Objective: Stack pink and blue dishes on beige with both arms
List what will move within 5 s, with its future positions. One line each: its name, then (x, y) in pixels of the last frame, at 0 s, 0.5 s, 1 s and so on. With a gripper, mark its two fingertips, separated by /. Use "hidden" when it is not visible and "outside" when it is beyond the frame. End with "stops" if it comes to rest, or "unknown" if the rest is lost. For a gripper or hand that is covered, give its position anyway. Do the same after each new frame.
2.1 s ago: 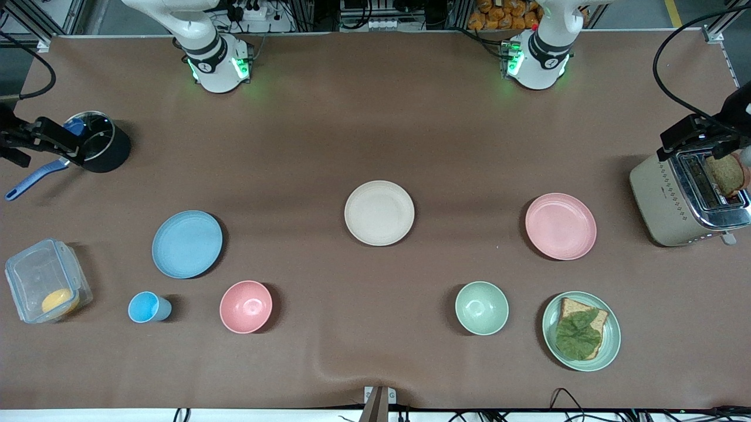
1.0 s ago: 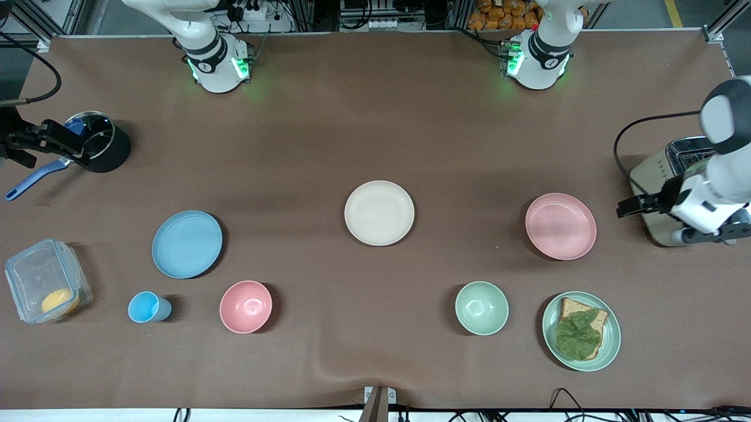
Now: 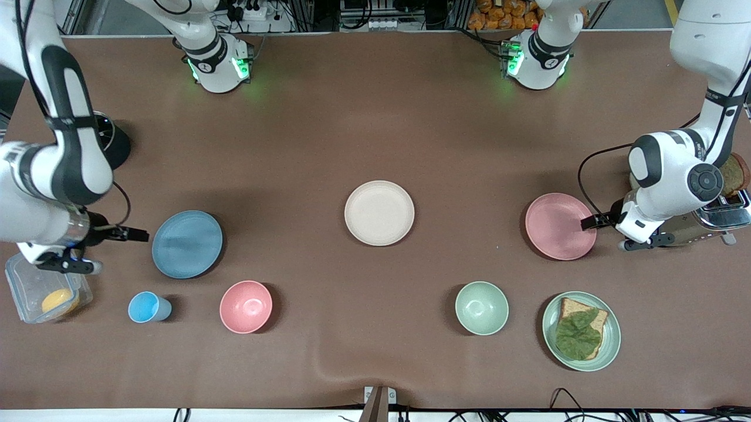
pink plate: (561, 226) (564, 231) (567, 236) (570, 241) (549, 236) (432, 222) (394, 215) (386, 212) (383, 210) stops
blue plate: (188, 244) (187, 246) (187, 249) (187, 251) (183, 243) (181, 230) (191, 215) (210, 209) (235, 211) (246, 212) (287, 217)
robot's left gripper: (585, 228)/(614, 223) (586, 229)/(610, 224) (592, 228)/(596, 227) (607, 235)/(608, 235) (587, 230)/(588, 230) (467, 215)/(468, 215) (427, 205)/(428, 205) (416, 202)/(418, 201) stops
robot's right gripper: (110, 233)/(143, 236) (135, 248)/(165, 251) (145, 250)/(166, 252) (154, 248)/(157, 249) (145, 238)/(147, 238) (142, 225)/(143, 225) (154, 210)/(156, 210) (175, 201)/(176, 202) (203, 200)/(204, 201) (213, 198)/(214, 198) (257, 198)/(258, 199)

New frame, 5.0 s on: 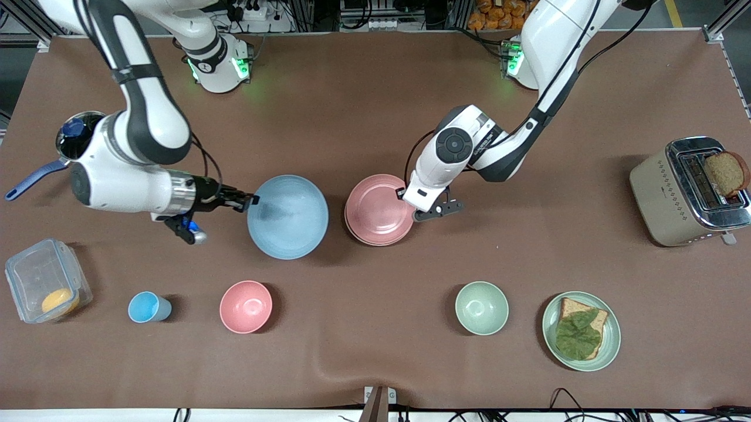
blue plate: (287, 217) (314, 214) (341, 211) (367, 207) (372, 206) (377, 204) stops
robot's left gripper: (411, 199)/(413, 199) (419, 218)/(441, 209) (571, 240)/(609, 233) (636, 202)/(680, 193) (653, 179)/(699, 169) (658, 170)/(704, 163) (655, 170)/(701, 162) (664, 162)/(710, 153) stops
robot's right gripper: (257, 198)/(258, 199) (282, 190)/(283, 191) (317, 192)/(318, 192) (337, 190)/(338, 191) (352, 184)/(353, 185) (347, 186)/(348, 187) (344, 187)/(354, 193) (292, 207)/(316, 222) (185, 219)/(213, 227) (108, 192)/(144, 189) (37, 178)/(84, 172)

